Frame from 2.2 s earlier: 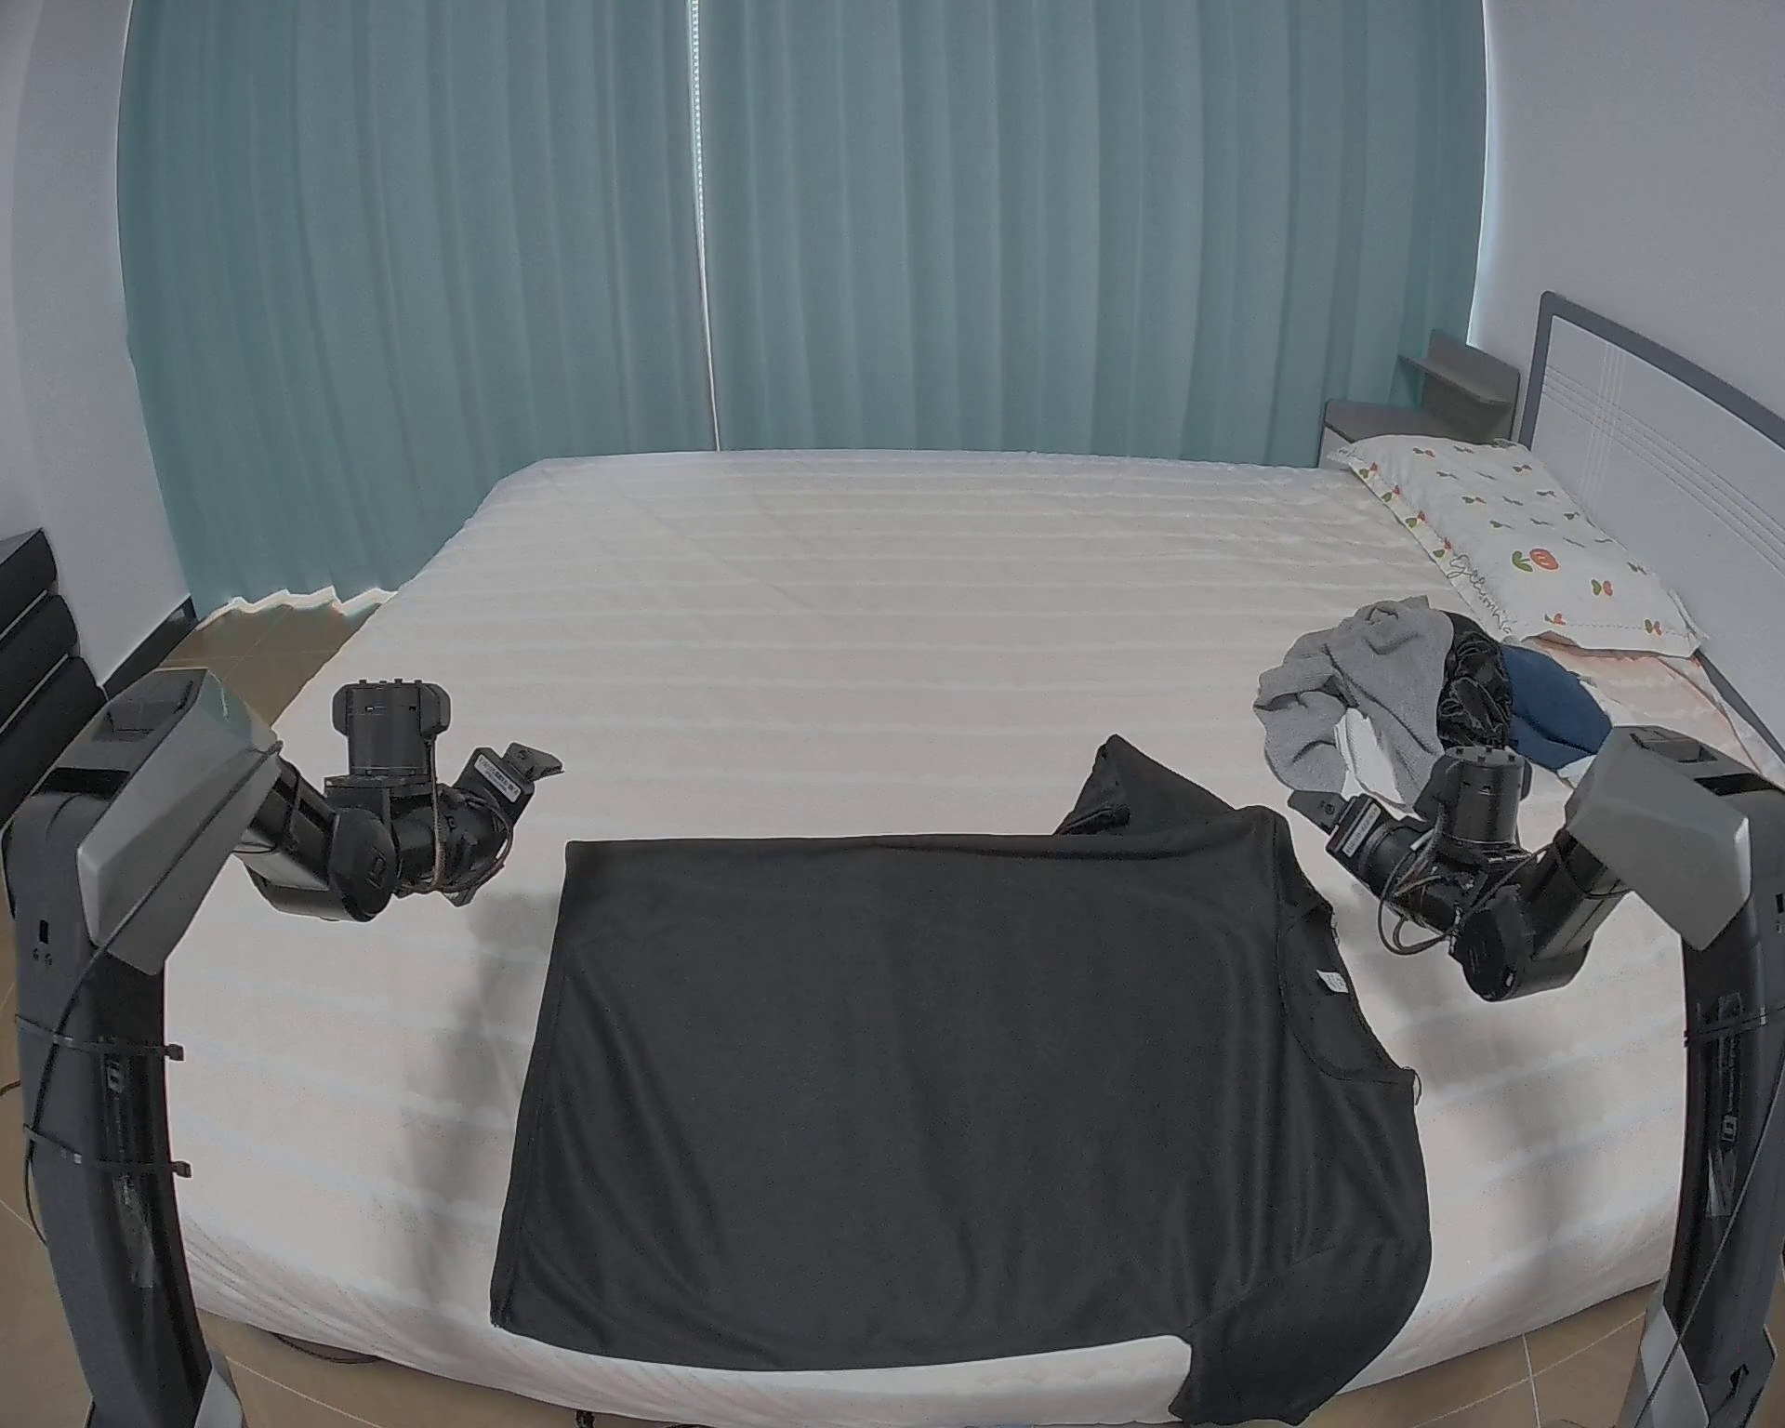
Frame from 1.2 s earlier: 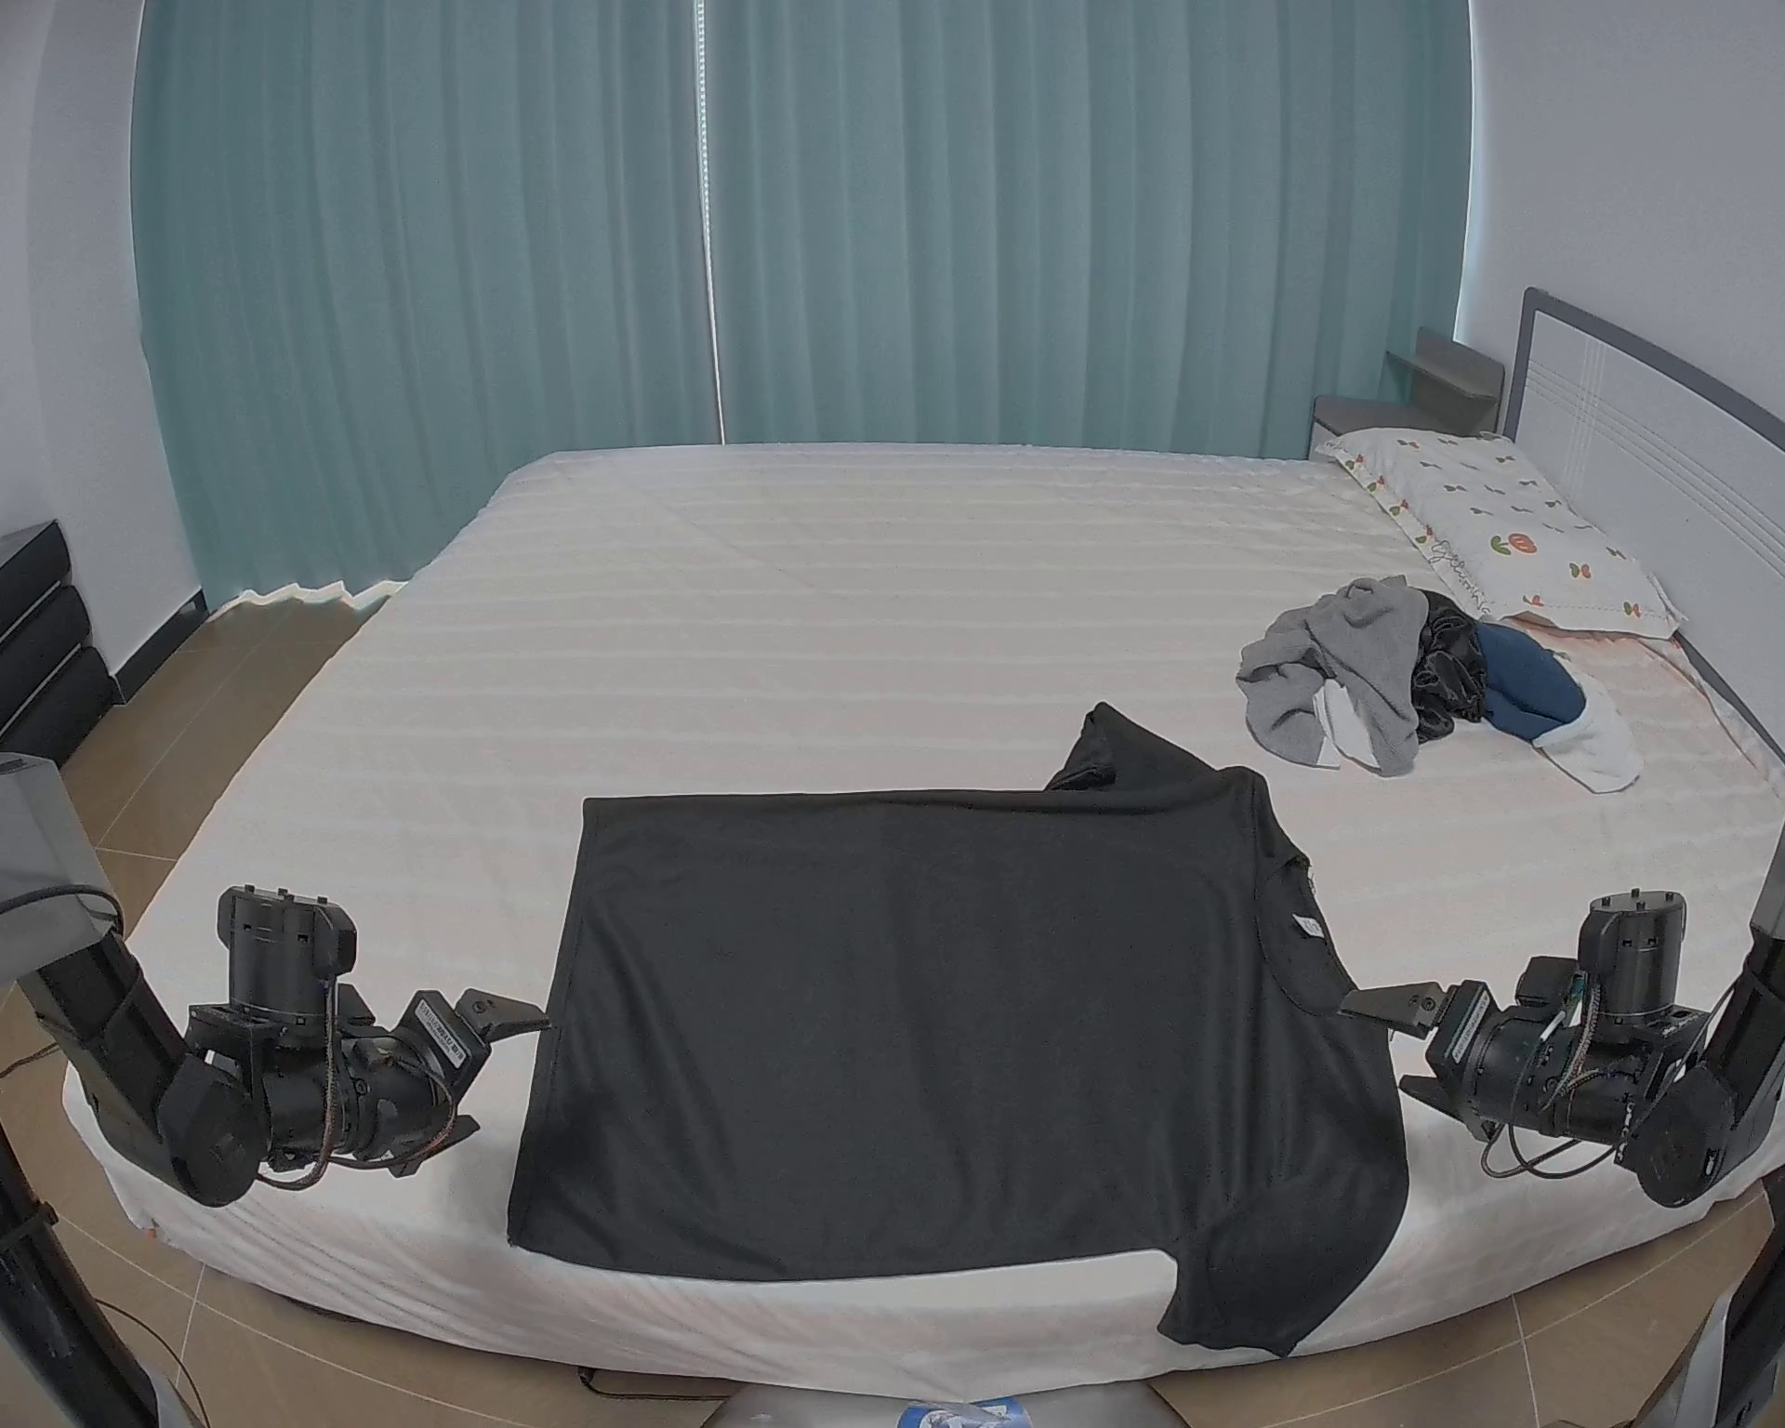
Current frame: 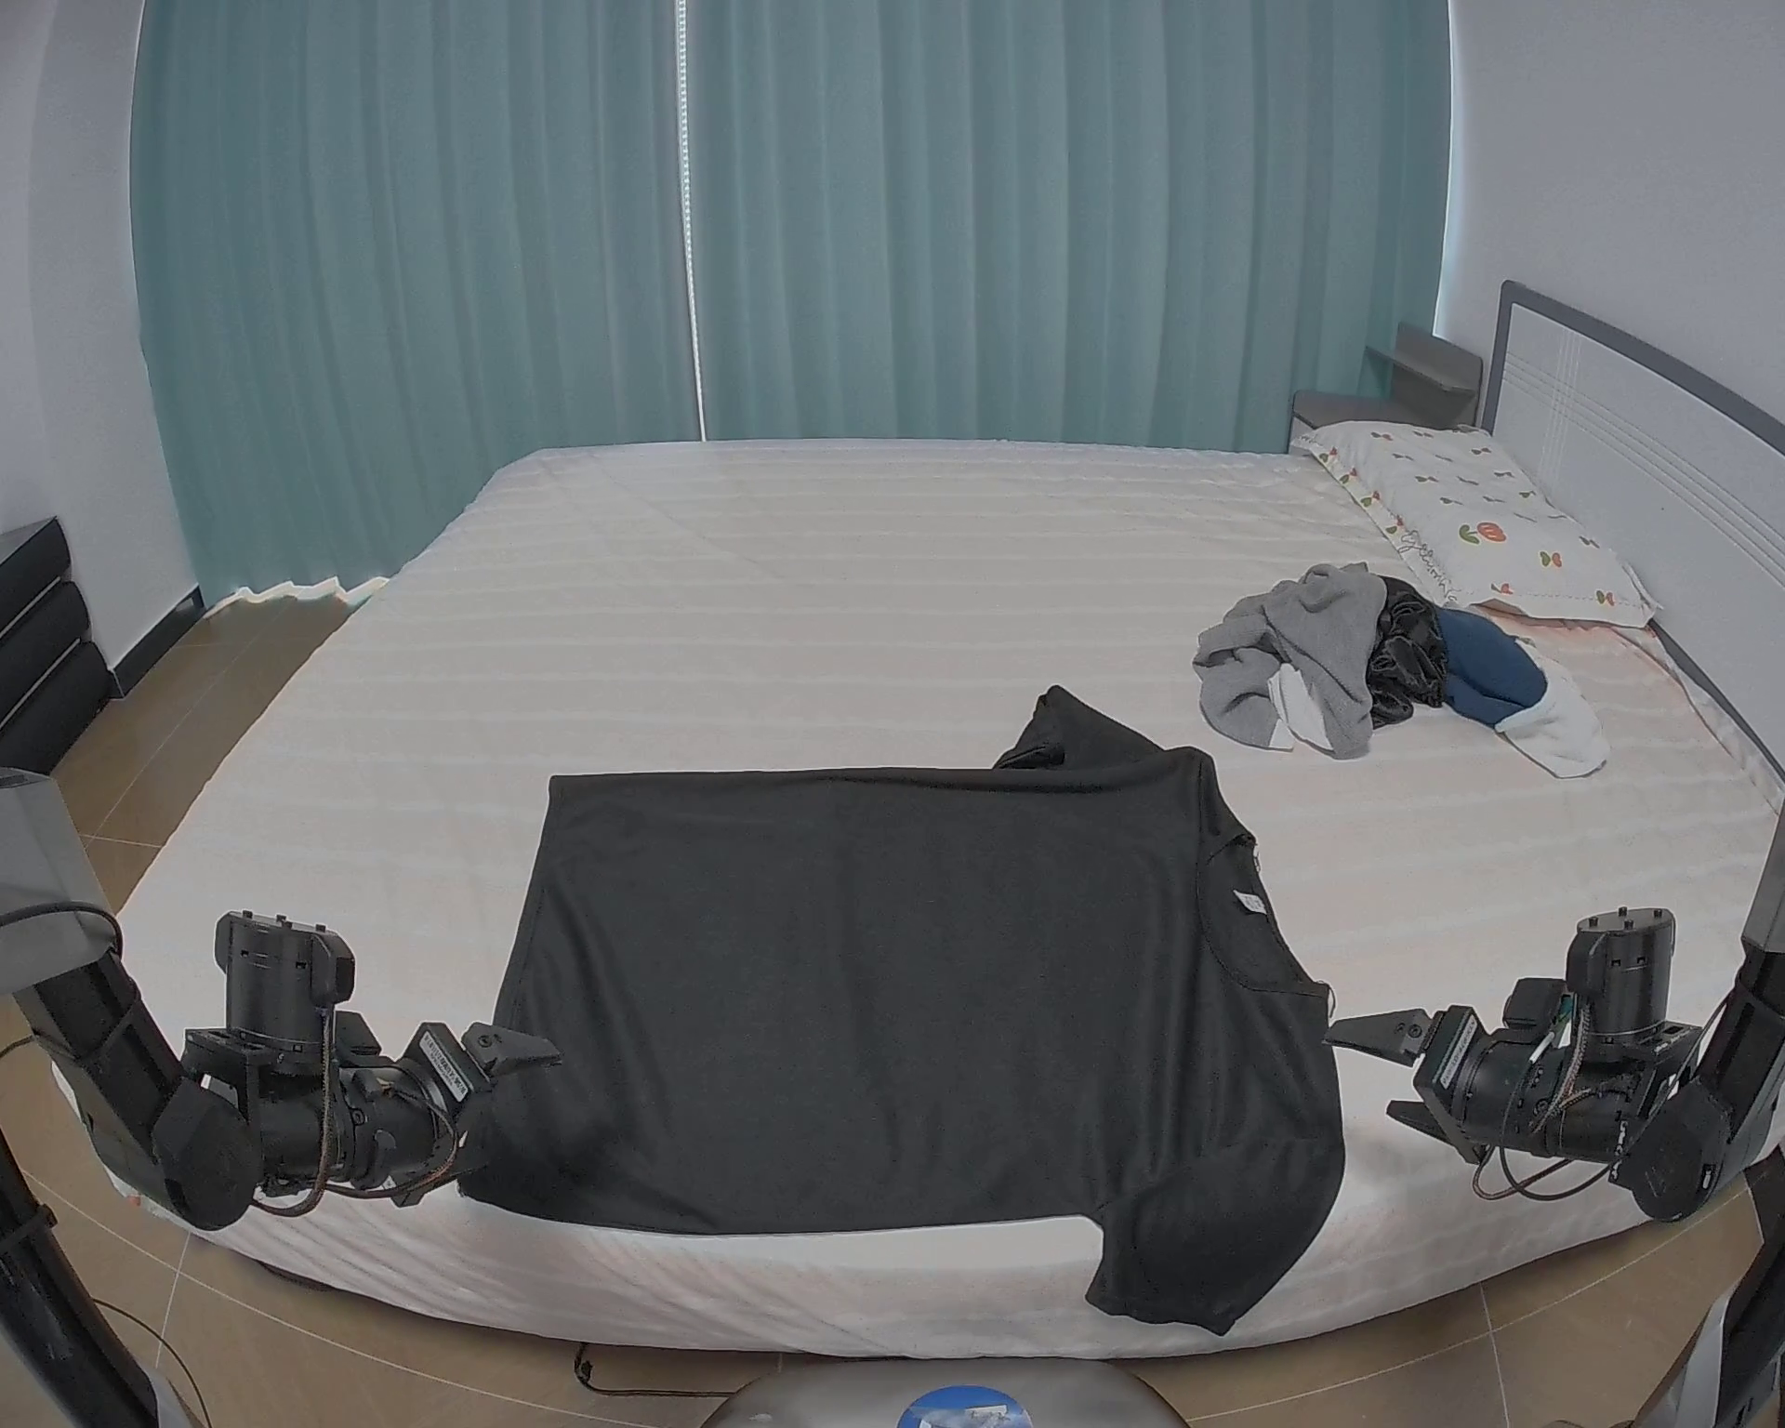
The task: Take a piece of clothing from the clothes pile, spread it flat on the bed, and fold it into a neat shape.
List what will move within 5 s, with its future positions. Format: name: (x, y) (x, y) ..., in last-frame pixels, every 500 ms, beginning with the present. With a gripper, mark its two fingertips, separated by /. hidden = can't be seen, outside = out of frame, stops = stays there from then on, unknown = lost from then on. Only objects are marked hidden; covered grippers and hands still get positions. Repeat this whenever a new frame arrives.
robot's left gripper: (480, 1153)/(549, 1058) (415, 1182)/(496, 1124) (437, 1190)/(528, 1142) (478, 1180)/(500, 1168) (462, 1162)/(467, 1158) stops
robot's right gripper: (1337, 1020)/(1395, 1094) (1325, 1034)/(1385, 1106) (1324, 1026)/(1383, 1098) (1326, 1029)/(1385, 1101) (1319, 1042)/(1381, 1111) (1288, 1064)/(1357, 1126) (1303, 1077)/(1308, 1081) (1289, 991)/(1292, 995) (1267, 970)/(1331, 1029) (1275, 1074)/(1340, 1114) (1228, 1153)/(1300, 1181)

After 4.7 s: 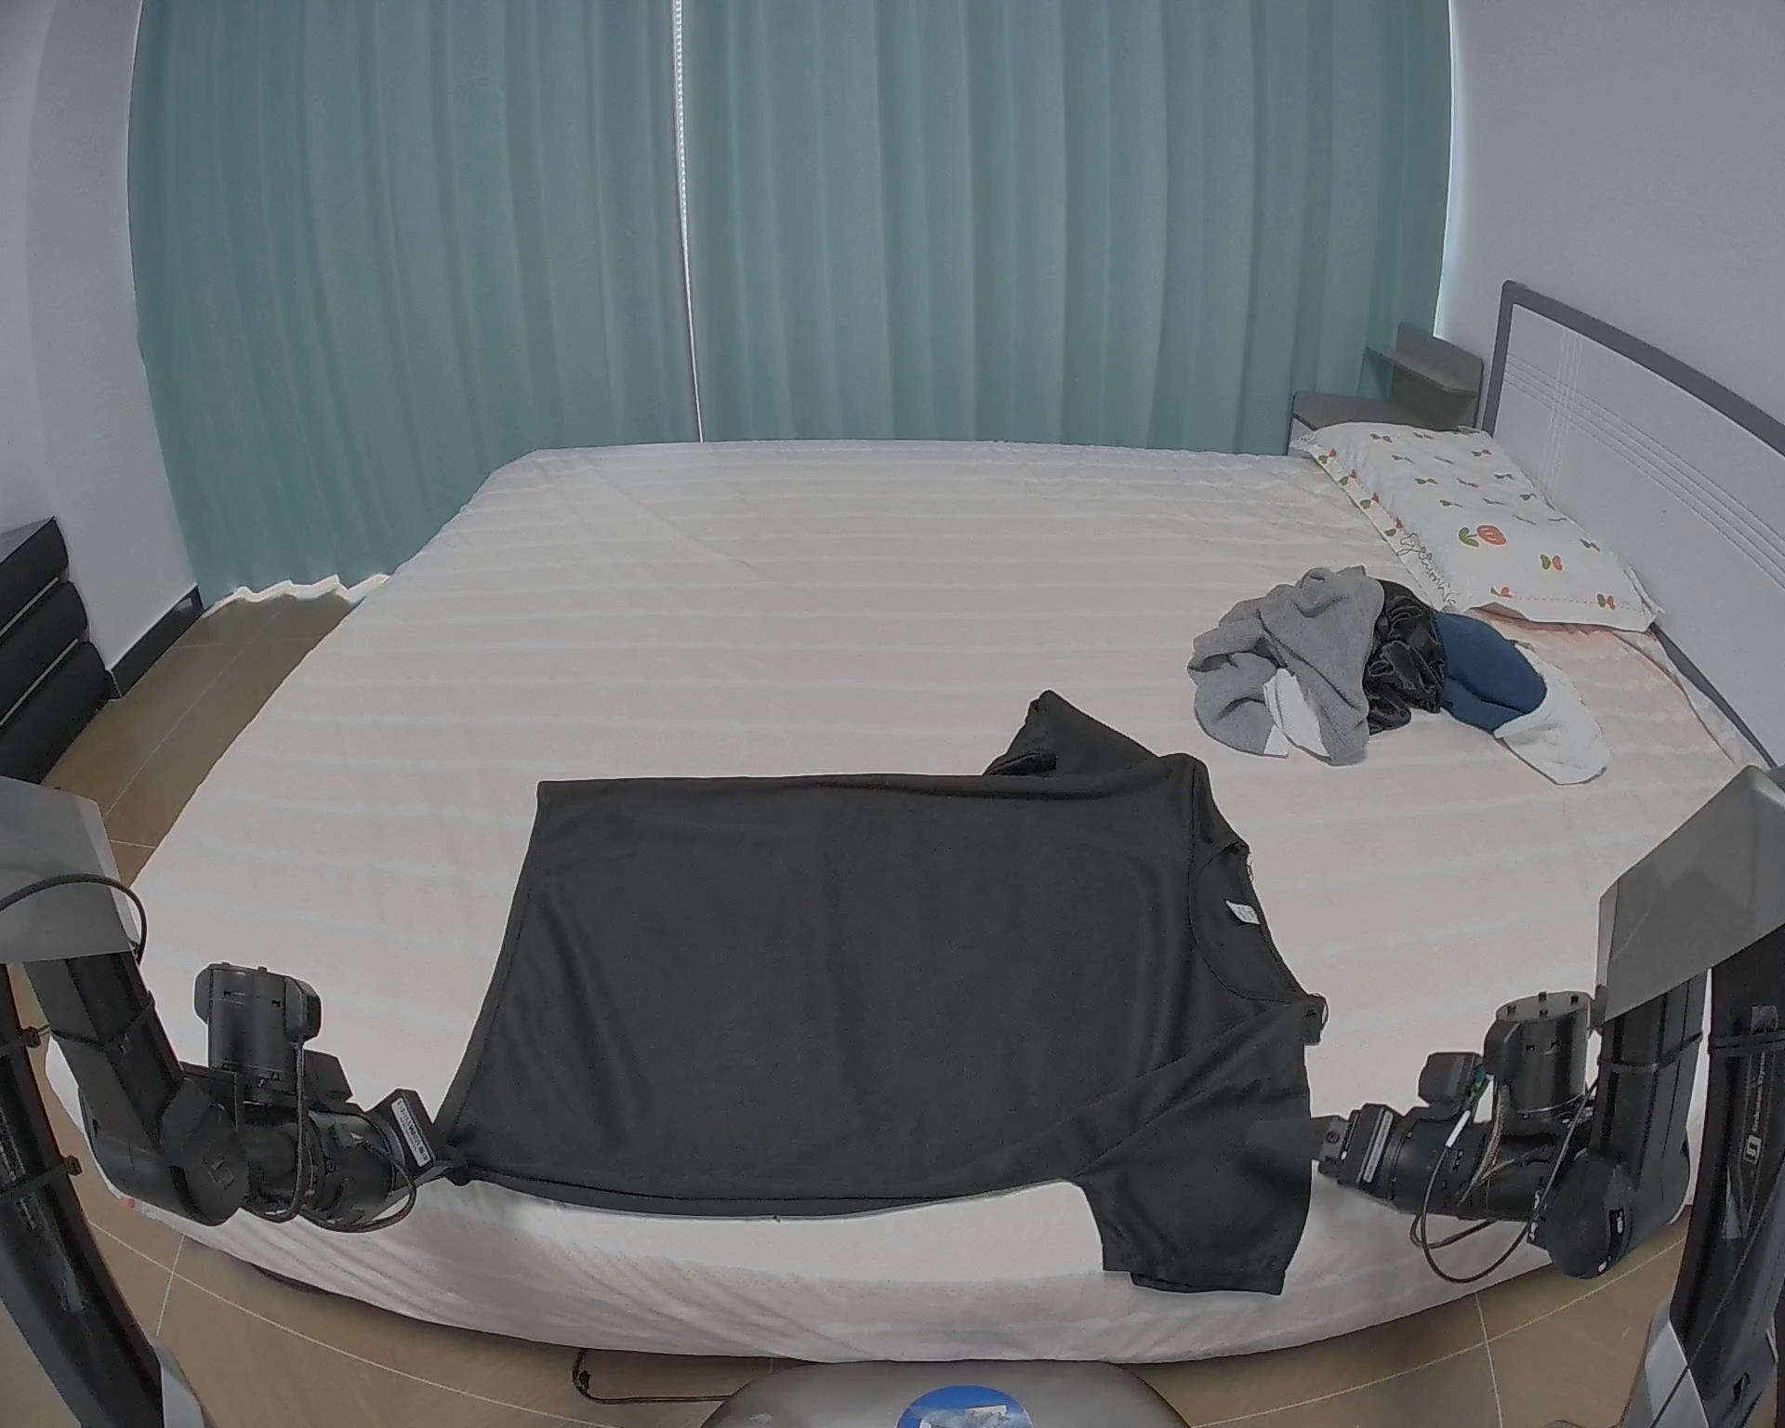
black t-shirt: (901, 993) (901, 993) (904, 999) (907, 1005) (912, 1015) (916, 1040) (920, 1062) (917, 1061) (916, 1048) (915, 1011) (914, 1004)
robot's left gripper: (456, 1165)/(461, 1162) (455, 1163)/(460, 1160) (452, 1164)/(457, 1161) (432, 1159)/(437, 1156) (420, 1201)/(426, 1199) (413, 1239)/(419, 1238) (398, 1268)/(405, 1268) (400, 1290)/(407, 1291) (396, 1168)/(402, 1166) (402, 1094)/(408, 1092) (395, 1115)/(402, 1113)
robot's right gripper: (1250, 1132)/(1320, 1164) (1231, 1148)/(1294, 1173) (1300, 1168)/(1304, 1169) (1304, 1219)/(1308, 1220) (1330, 1259)/(1335, 1260) (1359, 1286)/(1364, 1286) (1381, 1309)/(1386, 1308) (1393, 1308)/(1399, 1307) (1389, 1192)/(1394, 1192) (1389, 1070)/(1394, 1071) (1391, 1054)/(1395, 1055)

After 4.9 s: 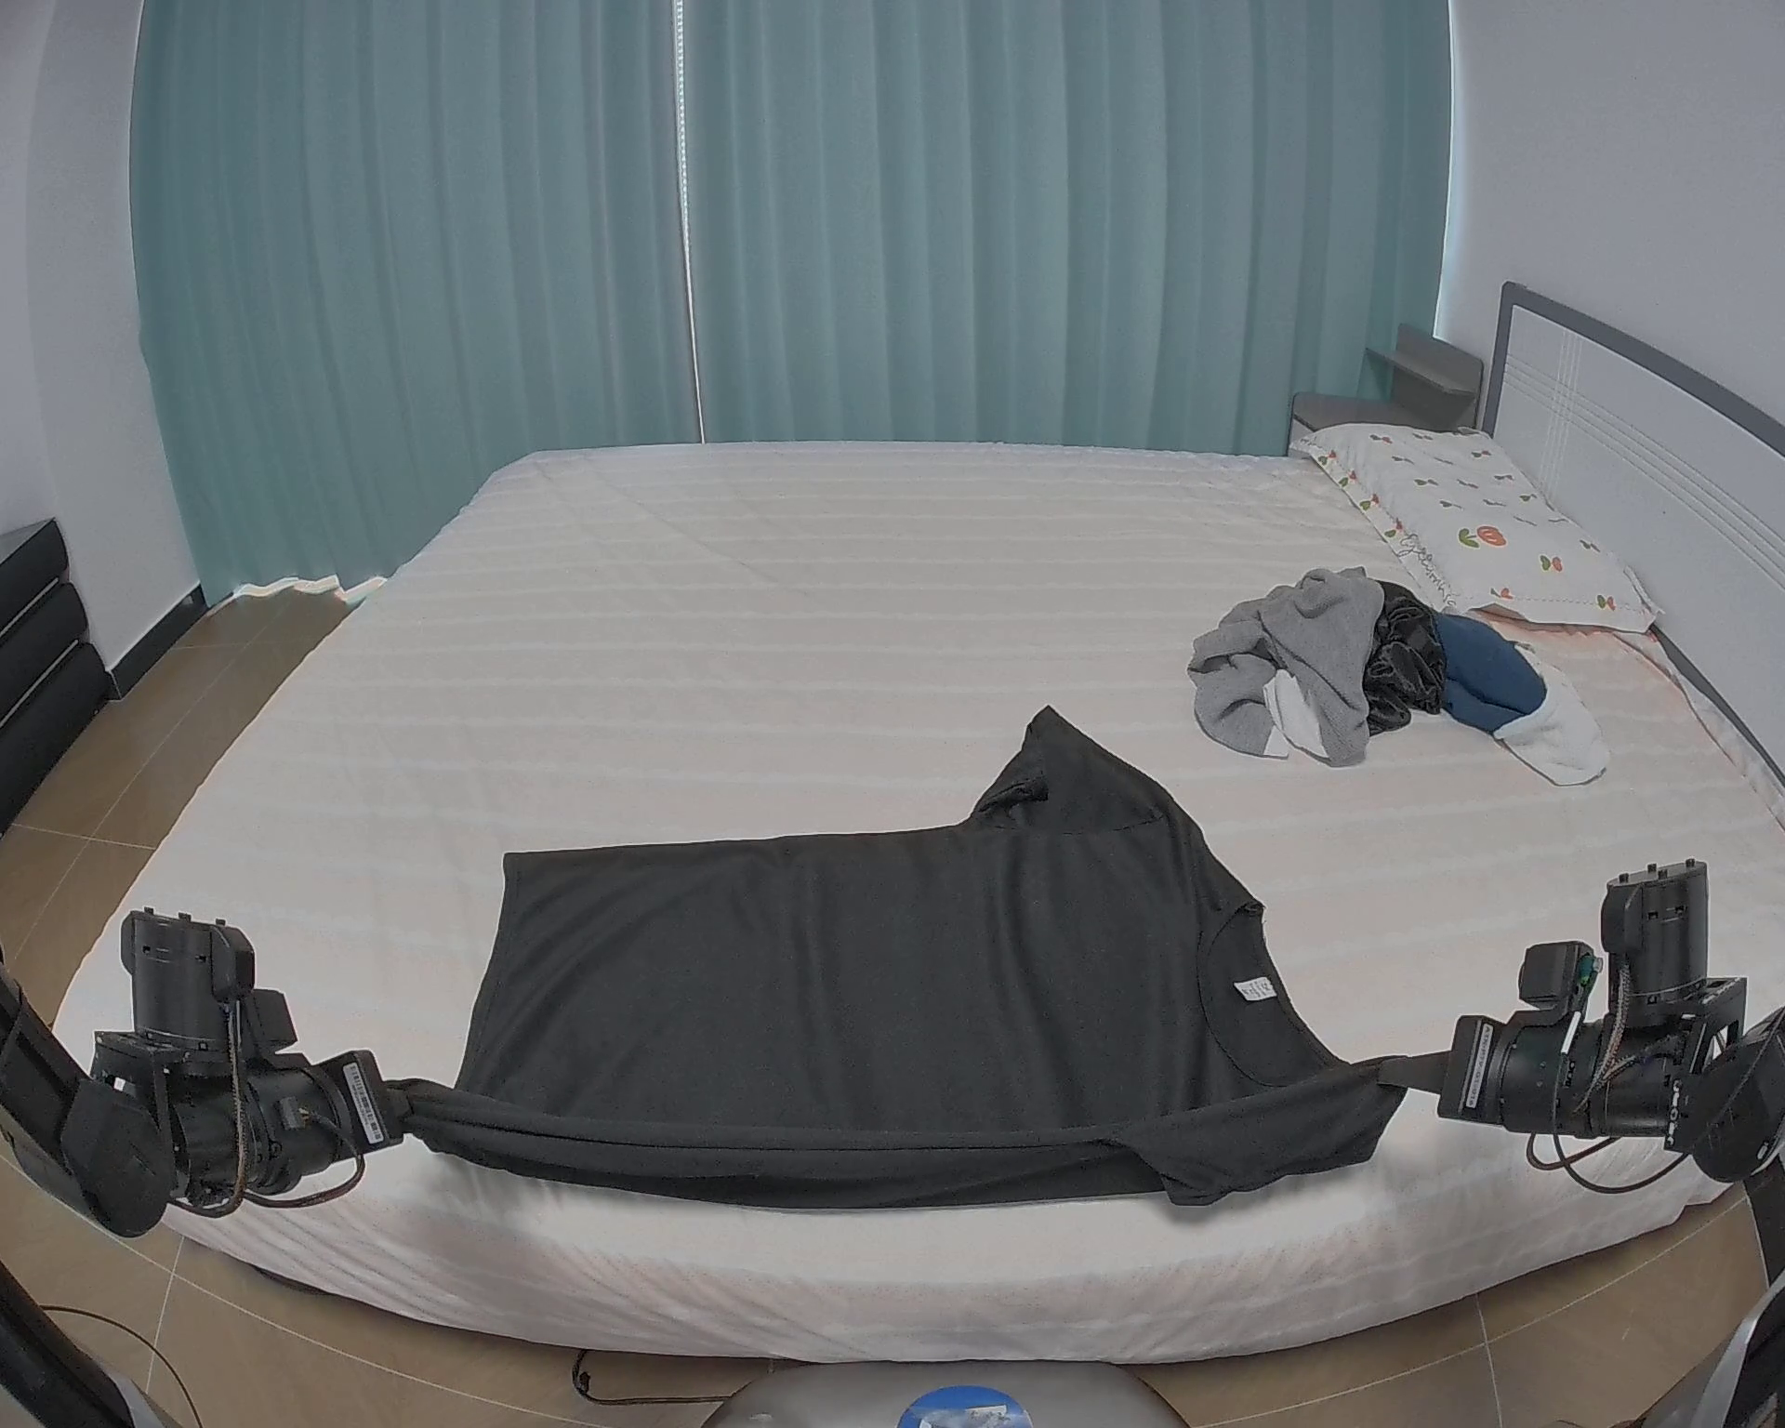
robot's left gripper: (395, 1115)/(401, 1113) (412, 1086)/(418, 1083) (430, 1057)/(436, 1055) (437, 1049)/(443, 1046) (468, 1028)/(474, 1025) (435, 1054)/(530, 998) (445, 1073)/(523, 988) (453, 1096)/(525, 1003) stops
robot's right gripper: (1391, 1056)/(1395, 1057) (1376, 1030)/(1381, 1031) (1344, 988)/(1348, 990) (1336, 997)/(1340, 999) (1307, 983)/(1311, 985) (1266, 941)/(1338, 1001) (1271, 978)/(1332, 1074) (1235, 1001)/(1305, 1089) (1223, 1027)/(1293, 1111) (1256, 1056)/(1261, 1062) (1265, 1053)/(1269, 1058)

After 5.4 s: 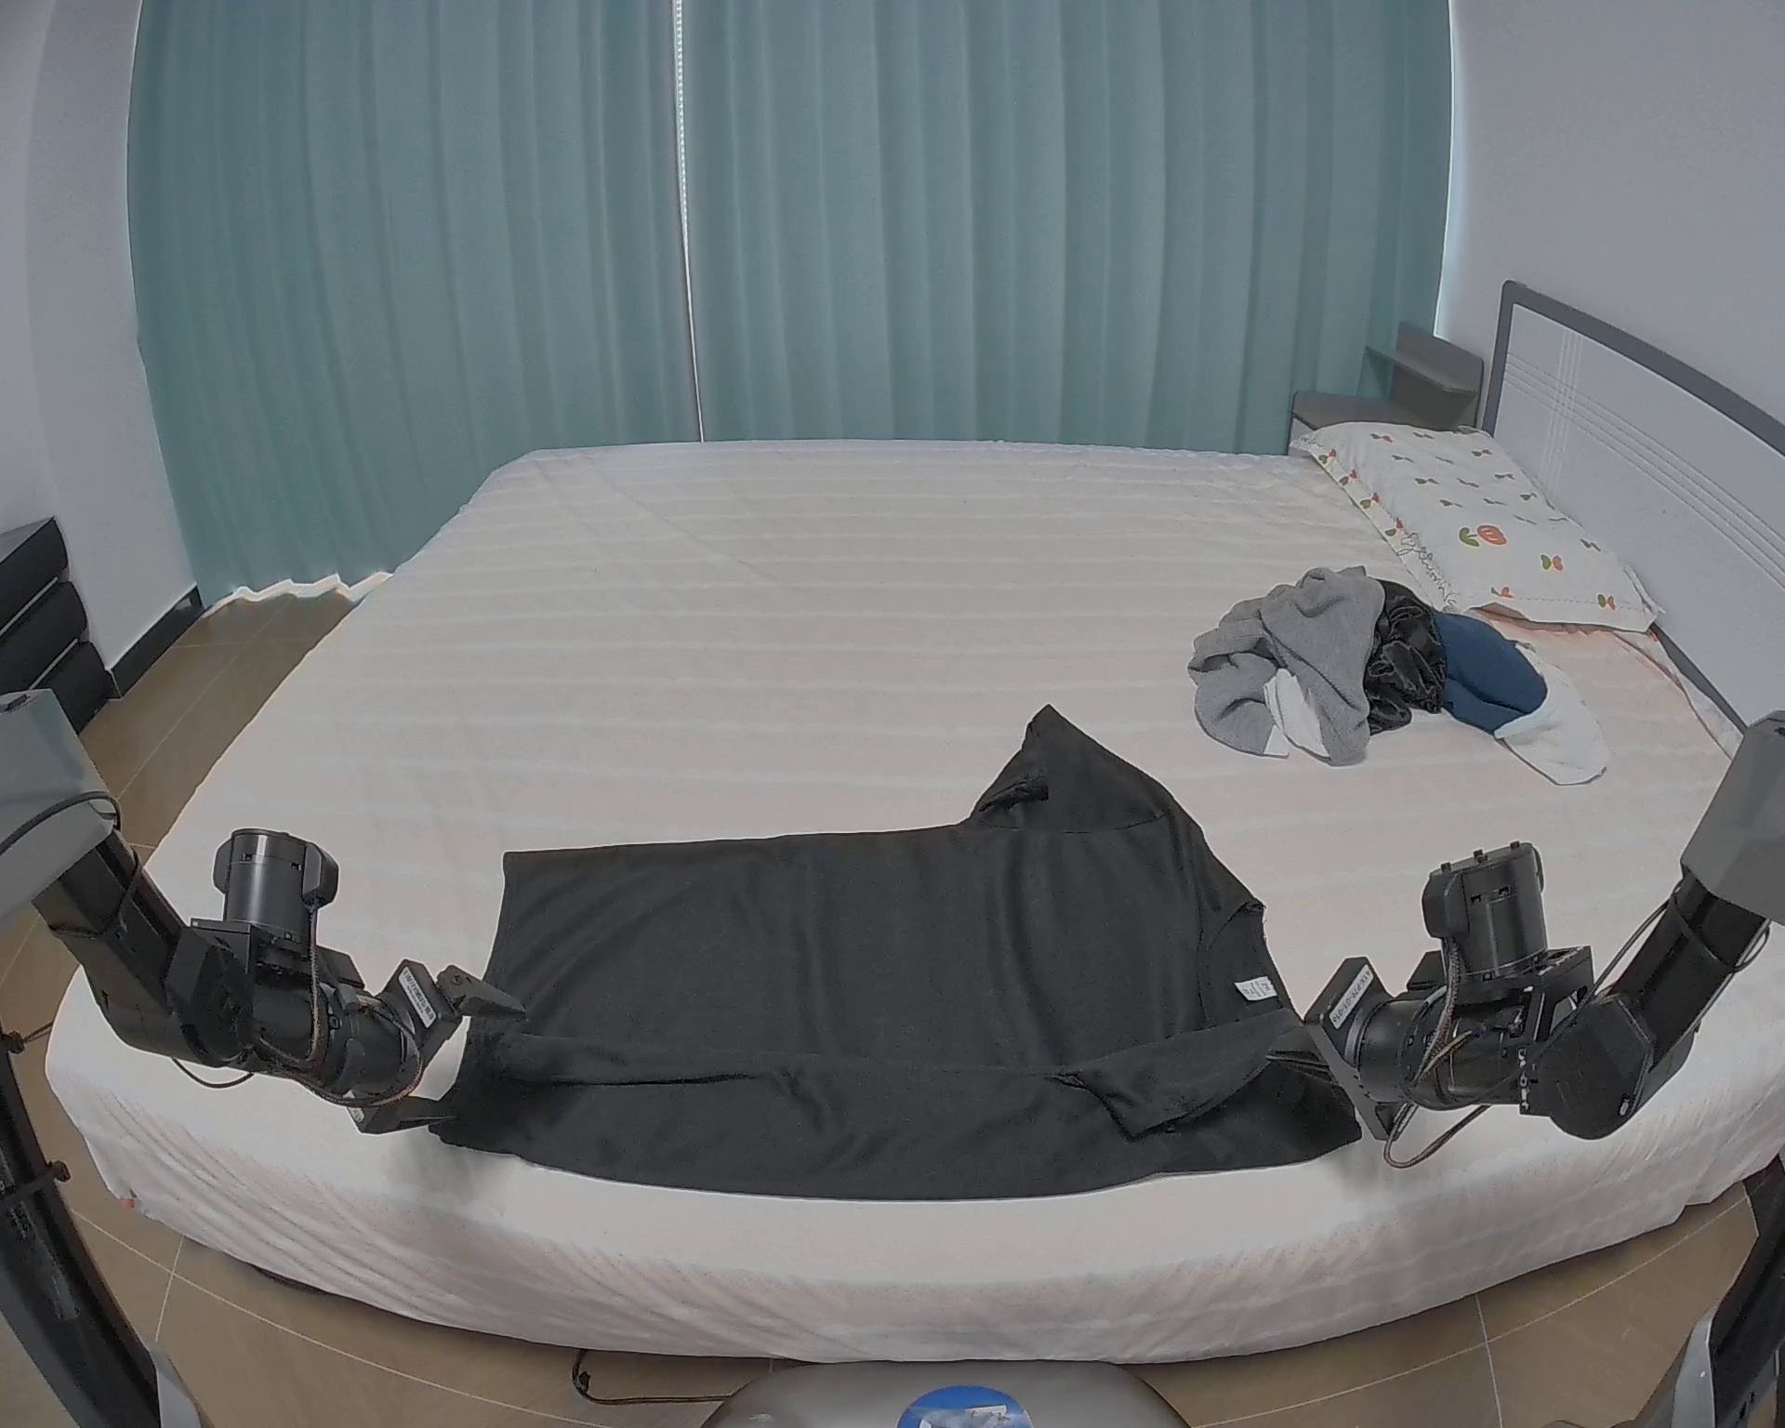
black t-shirt: (909, 1001) (909, 1001) (909, 1001) (909, 1001) (909, 1008) (911, 1035) (923, 1039) (937, 1049) stops
robot's left gripper: (449, 1110)/(519, 1017) (450, 1115)/(520, 1024) (451, 1118)/(521, 1027) (447, 1105)/(519, 1014) (439, 1089)/(505, 992) (435, 1080)/(499, 980) (459, 1091)/(529, 992) (527, 1140)/(619, 1053) (535, 1108)/(628, 1025) (495, 1019)/(570, 922) (496, 1044)/(588, 982)
robot's right gripper: (1279, 1037)/(1282, 1042) (1286, 1081)/(1290, 1086) (1250, 1085)/(1319, 1151) (1247, 997)/(1321, 1082) (1269, 959)/(1331, 1058) (1272, 970)/(1330, 1068) (1271, 971)/(1329, 1069) (1270, 974)/(1328, 1071) stops

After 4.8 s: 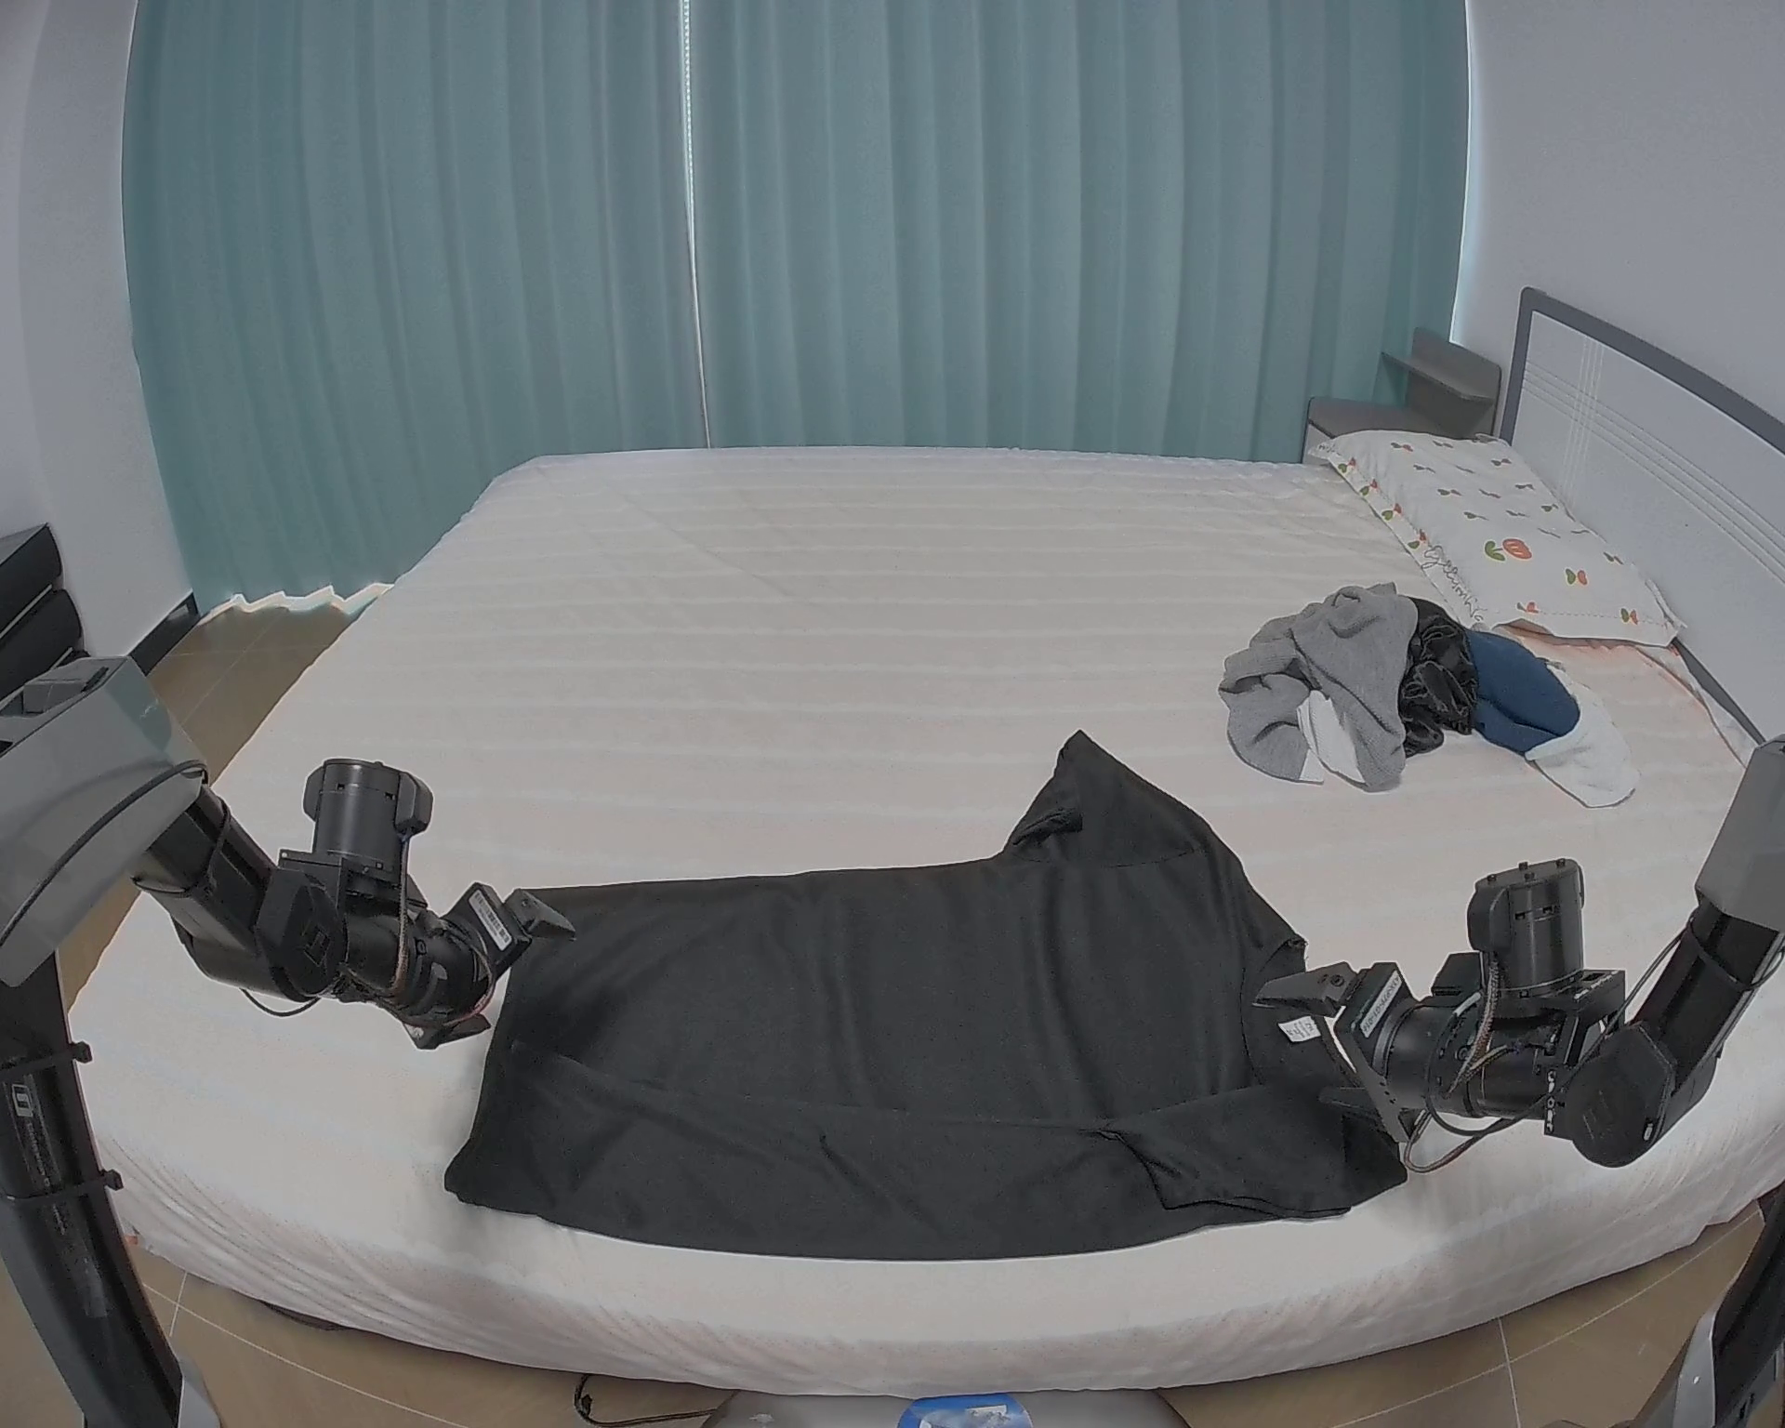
robot's left gripper: (487, 1024)/(571, 944) (504, 1064)/(597, 1007) (549, 1053)/(556, 1049) (512, 1045)/(517, 1042) (493, 1037)/(498, 1033) (489, 1039)/(495, 1035) (489, 1039)/(494, 1035) (487, 1039)/(493, 1036) (470, 1047)/(476, 1043) (438, 1050)/(443, 1046) (431, 1068)/(437, 1064)
robot's right gripper: (1268, 984)/(1327, 1081) (1268, 986)/(1328, 1082) (1273, 984)/(1333, 1079) (1287, 968)/(1349, 1059) (1287, 984)/(1360, 1035) (1259, 1033)/(1336, 1044) (1270, 1065)/(1344, 1066) (1312, 1064)/(1332, 1064) (1341, 1065)/(1344, 1065) (1393, 1015)/(1396, 1015) (1426, 1007)/(1428, 1007)

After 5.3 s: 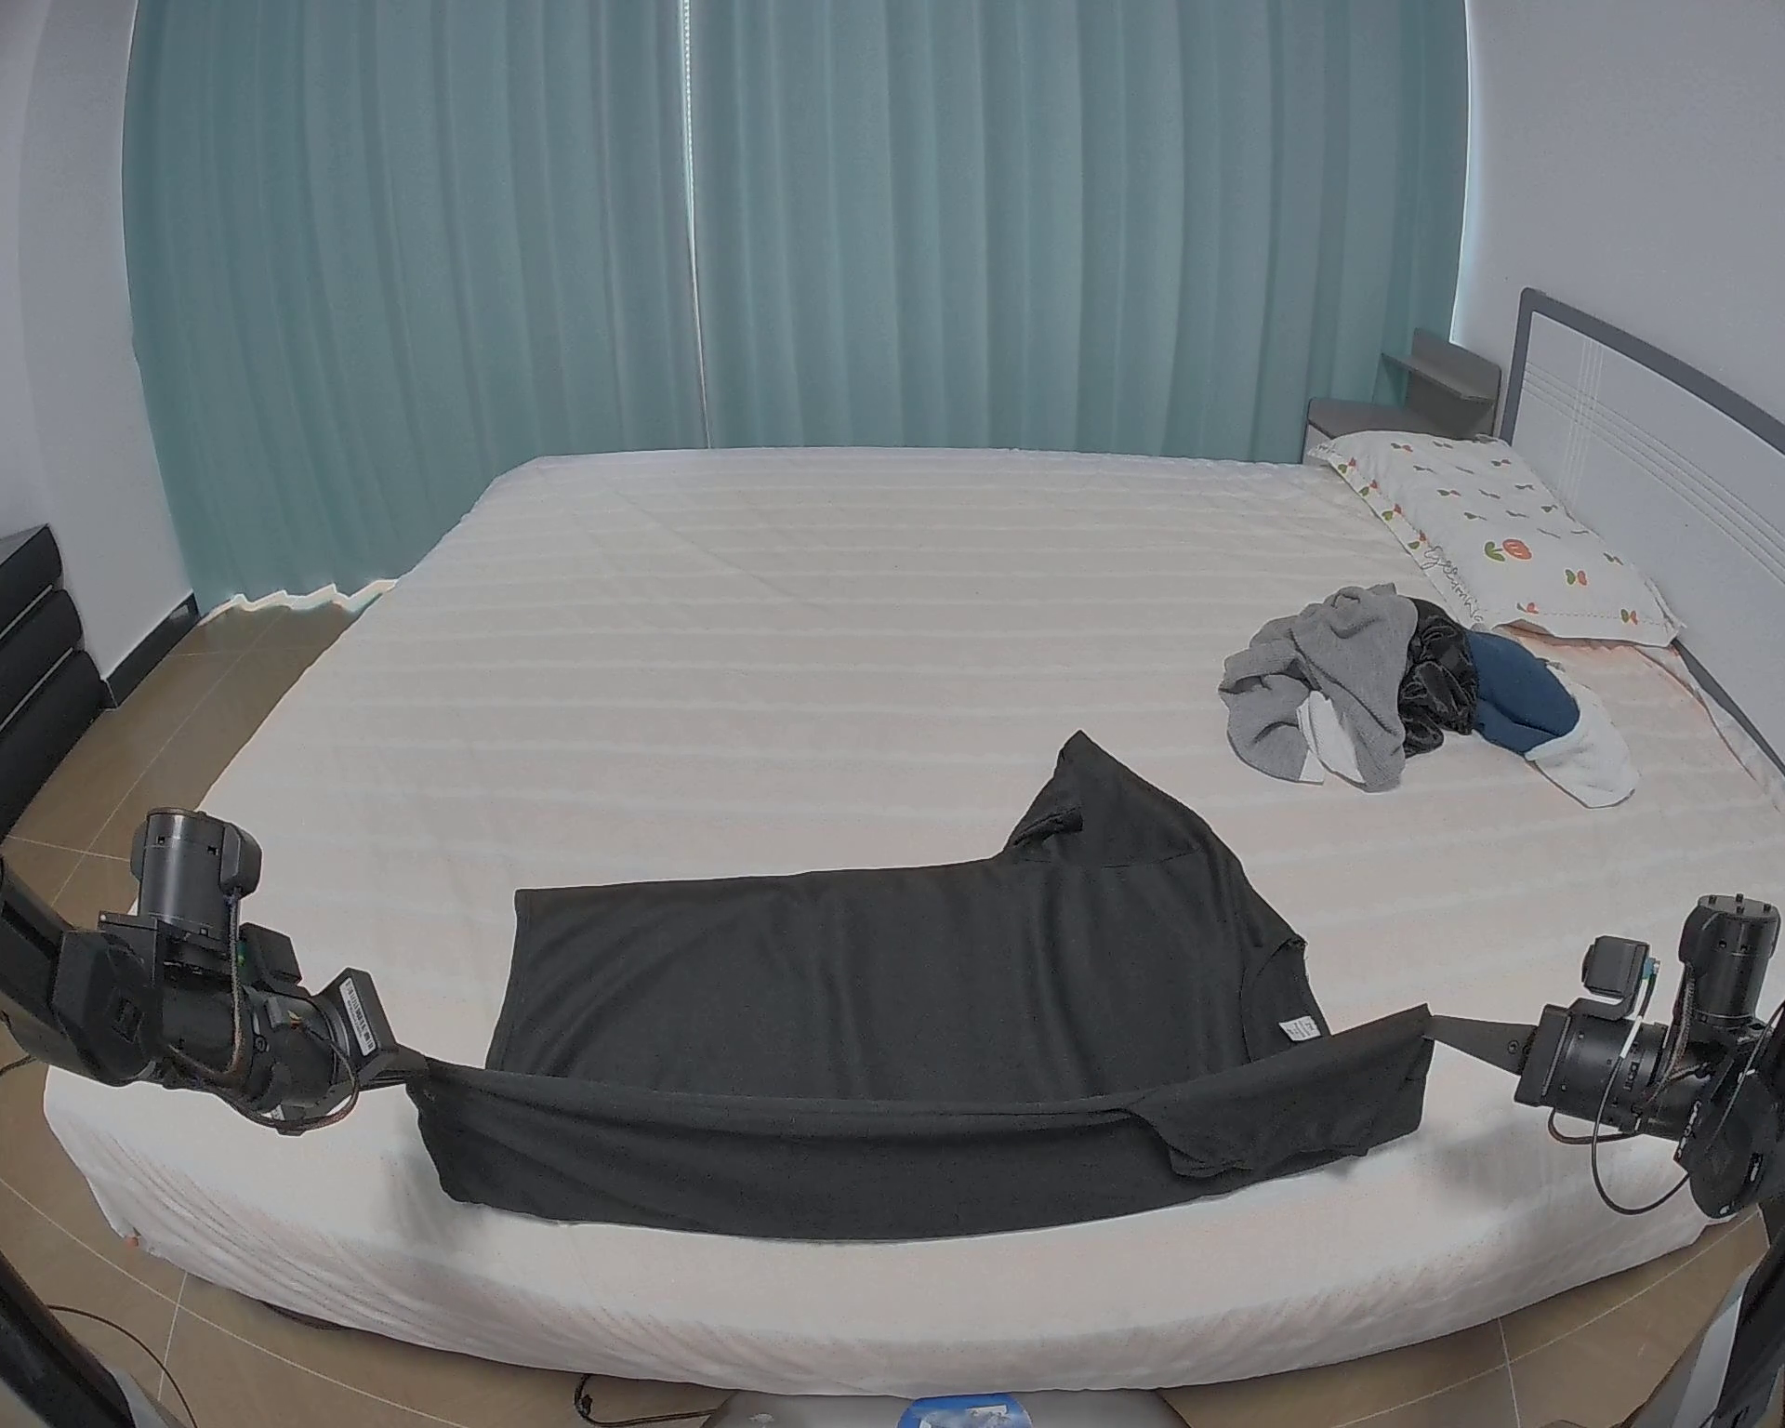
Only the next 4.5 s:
black t-shirt: (934, 1032) (936, 1036) (937, 1038) (937, 1038) (937, 1038) (937, 1038) (937, 1057) (937, 1070) stops
robot's left gripper: (416, 1074)/(421, 1070) (435, 1068)/(440, 1064) (469, 1056)/(474, 1052) (492, 1061)/(497, 1058) (493, 1076)/(519, 1058) (446, 1097)/(536, 1031) (432, 1087)/(519, 1014) (438, 1006)/(520, 927) (476, 927)/(554, 864) (498, 935)/(573, 880)
robot's right gripper: (1437, 1016)/(1440, 1016) (1429, 1009)/(1431, 1010) (1387, 1001)/(1389, 1002) (1355, 1017)/(1358, 1018) (1331, 1028)/(1358, 1036) (1330, 974)/(1372, 1020) (1334, 974)/(1369, 1034) (1327, 979)/(1362, 1039) (1319, 990)/(1356, 1048) (1308, 986)/(1346, 1044)

